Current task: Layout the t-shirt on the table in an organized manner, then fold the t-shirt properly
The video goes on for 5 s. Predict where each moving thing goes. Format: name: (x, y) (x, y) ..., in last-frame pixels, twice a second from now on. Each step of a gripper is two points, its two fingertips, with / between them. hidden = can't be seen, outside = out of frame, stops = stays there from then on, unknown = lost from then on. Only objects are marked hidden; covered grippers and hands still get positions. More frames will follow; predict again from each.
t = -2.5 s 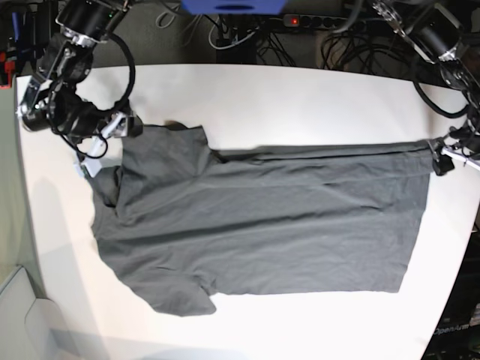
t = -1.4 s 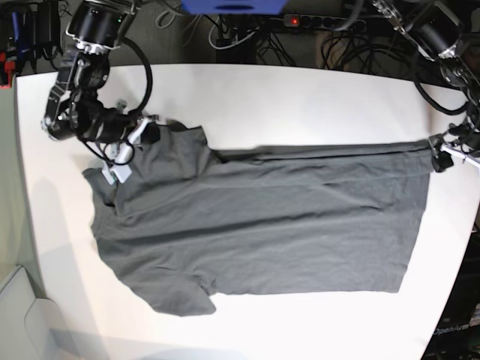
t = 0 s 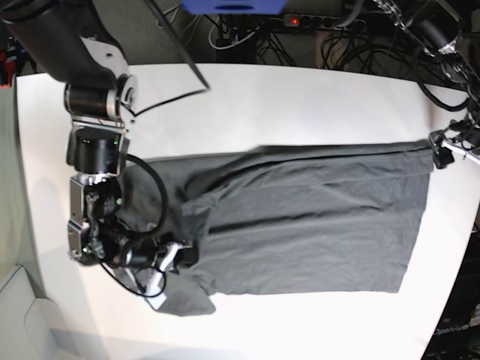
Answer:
robot's left gripper: (471, 155)/(438, 165) (468, 150)/(435, 160) (466, 150)/(433, 160) (465, 145)/(432, 155) (465, 145)/(432, 155) (466, 146)/(433, 156) stops
robot's right gripper: (196, 259)/(194, 259) (173, 251)/(151, 257) (139, 209)/(116, 217) (132, 224)/(111, 228) (136, 236)/(115, 240) (146, 232)/(124, 237) (141, 227)/(132, 229) (127, 221)/(124, 222) (126, 208)/(123, 209) (135, 232)/(118, 237) (144, 235)/(124, 240)

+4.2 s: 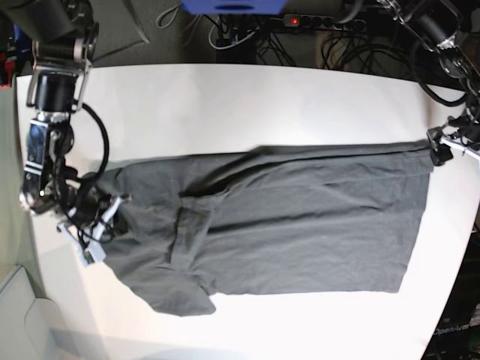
robot's left gripper: (467, 152)/(434, 163) (466, 148)/(434, 158) (467, 149)/(434, 160) (466, 148)/(433, 159) (475, 141)/(444, 154) (475, 140)/(444, 153) (475, 140)/(444, 154) stops
robot's right gripper: (127, 229)/(124, 230) (139, 234)/(120, 238) (144, 232)/(128, 236) (139, 232)/(138, 233) (131, 229)/(130, 229) (135, 230)/(129, 232) (145, 227)/(125, 232) (136, 226)/(135, 226) (124, 226)/(123, 226) (112, 204)/(111, 204) (103, 180)/(102, 180)

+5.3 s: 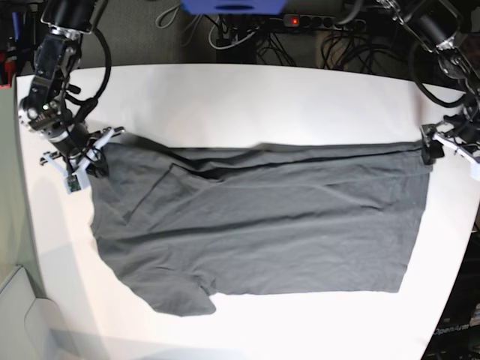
grey t-shirt: (253, 220) (253, 220) (253, 220) (257, 222) (261, 224) (265, 223) (264, 209) (262, 196) (258, 182) stops
robot's left gripper: (460, 156)/(426, 161) (442, 154)/(408, 156) (436, 152)/(402, 156) (416, 158)/(410, 158) (431, 162)/(429, 162) (439, 162)/(437, 162) (437, 148)/(435, 148) (434, 141)/(432, 141) (431, 127)/(429, 127) (441, 120)/(423, 119) (461, 156)/(439, 153)
robot's right gripper: (109, 174)/(107, 174) (111, 173)/(110, 174) (111, 174)/(110, 174) (111, 174)/(110, 174) (103, 180)/(102, 180) (103, 173)/(101, 173) (106, 146)/(104, 146) (112, 120)/(111, 121) (113, 100)/(112, 101) (118, 91)/(105, 97) (88, 154)/(68, 160)

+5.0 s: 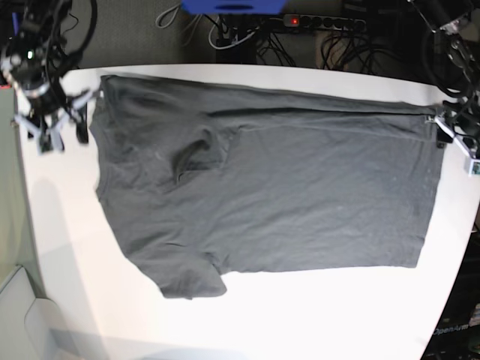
grey t-shirt: (259, 180) (259, 180) (259, 180) (259, 180) (259, 180) (259, 180) (258, 180) (255, 180) (253, 179) (253, 176) (253, 170)
robot's left gripper: (460, 151)/(439, 148) (459, 234)/(439, 236) (450, 234)/(429, 234) (448, 227)/(428, 227) (426, 229)/(407, 232) (443, 232)/(426, 240) (433, 221)/(415, 227) (427, 218)/(409, 224) (418, 218)/(415, 219) (417, 220)/(416, 221) (417, 223)/(416, 223)
robot's right gripper: (88, 148)/(68, 153) (99, 237)/(81, 240) (123, 241)/(107, 243) (130, 238)/(114, 239) (129, 232)/(128, 232) (120, 224)/(119, 224) (116, 223)/(115, 223) (112, 221)/(111, 221) (110, 221)/(109, 221) (112, 222)/(111, 222) (105, 232)/(103, 232)

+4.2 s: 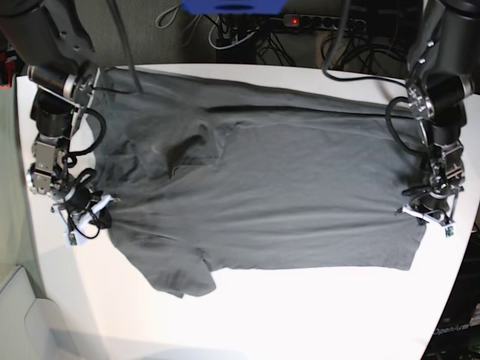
grey t-shirt: (253, 178) (253, 173) (252, 168) (252, 163) (253, 157) (257, 149) (259, 140) (257, 138) (253, 137) (250, 130) (250, 130)
robot's left gripper: (417, 218)/(415, 219) (411, 219)/(410, 219) (421, 219)/(420, 219) (422, 221)/(421, 221) (423, 218)/(422, 219) (436, 215)/(435, 215) (448, 203)/(447, 203) (433, 162)/(432, 163) (432, 149)/(431, 149) (431, 149)/(430, 150) (448, 154)/(429, 160)
robot's right gripper: (110, 221)/(109, 221) (109, 219)/(108, 219) (94, 227)/(93, 227) (87, 209)/(86, 209) (96, 175)/(95, 176) (103, 138)/(102, 139) (102, 133)/(101, 134) (102, 132)/(101, 133) (102, 132)/(100, 133) (93, 122)/(92, 123) (101, 118)/(87, 127)

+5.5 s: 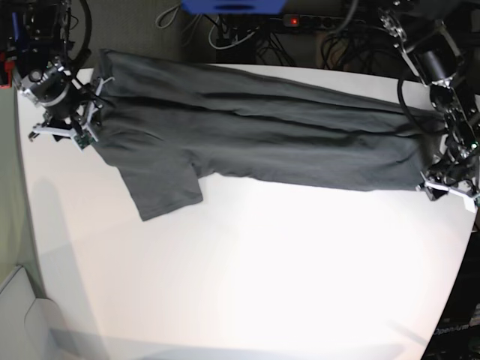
grey t-shirt: (251, 130) (250, 130) (250, 130) (250, 130) (270, 139) (270, 138) (259, 129) stops
robot's left gripper: (445, 191)/(428, 200) (425, 200)/(408, 207) (419, 192)/(402, 199) (412, 196)/(411, 196) (440, 243)/(439, 244) (448, 234)/(447, 234) (459, 186)/(458, 187) (443, 162)/(443, 162) (434, 143)/(433, 144) (434, 141)/(415, 145) (434, 141)/(415, 145)
robot's right gripper: (100, 127)/(86, 137) (99, 131)/(86, 141) (99, 135)/(86, 144) (99, 136)/(86, 145) (99, 136)/(86, 145) (102, 133)/(88, 142) (102, 133)/(89, 142) (101, 135)/(88, 144) (73, 172)/(57, 181) (165, 206)/(140, 223) (183, 205)/(161, 220)

